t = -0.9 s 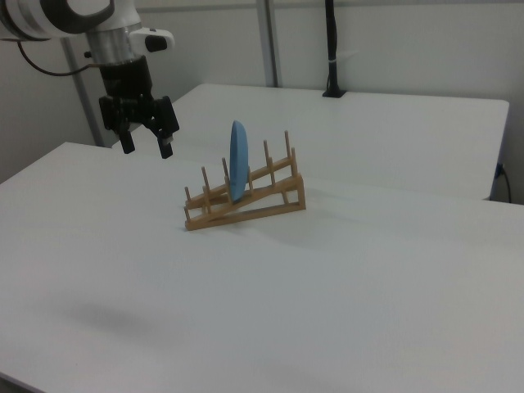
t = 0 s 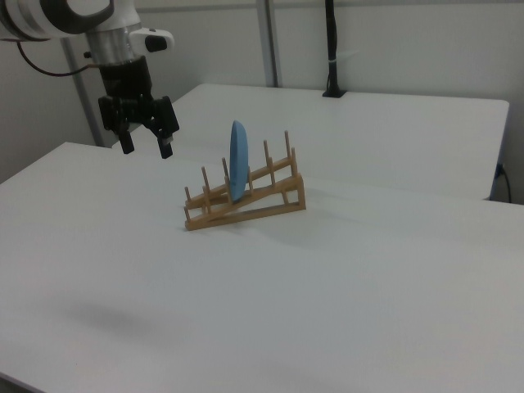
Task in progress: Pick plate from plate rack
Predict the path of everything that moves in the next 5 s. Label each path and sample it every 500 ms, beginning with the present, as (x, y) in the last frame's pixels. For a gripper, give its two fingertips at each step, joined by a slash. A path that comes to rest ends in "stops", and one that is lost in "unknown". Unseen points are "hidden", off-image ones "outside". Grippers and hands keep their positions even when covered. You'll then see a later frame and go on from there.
blue plate: (238, 161) (238, 161) (238, 161) (238, 161) (238, 161) (238, 157) (238, 153) (237, 149) (232, 135) (217, 136) (175, 197)
gripper: (168, 157)/(133, 153) (167, 157)/(132, 154) (185, 146)/(151, 145) (218, 152)/(193, 153) (232, 157)/(222, 156) (241, 153)/(233, 152) (247, 155)/(240, 155) (247, 153)/(245, 153) (251, 128)/(250, 128) (231, 144)/(229, 143) (211, 195)/(209, 194)

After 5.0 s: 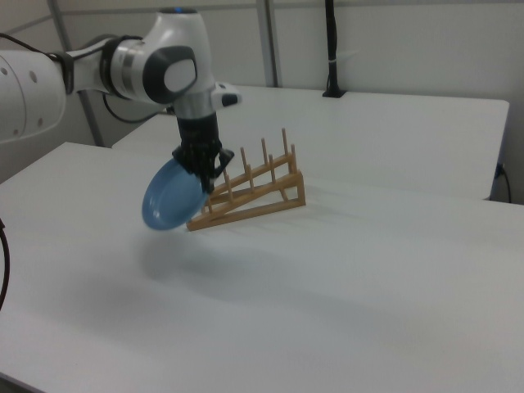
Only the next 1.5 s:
blue plate: (176, 193) (164, 260) (163, 282) (165, 292)
gripper: (212, 192)/(209, 191) (206, 258)/(203, 258) (217, 286)/(207, 286) (225, 229)/(187, 229)

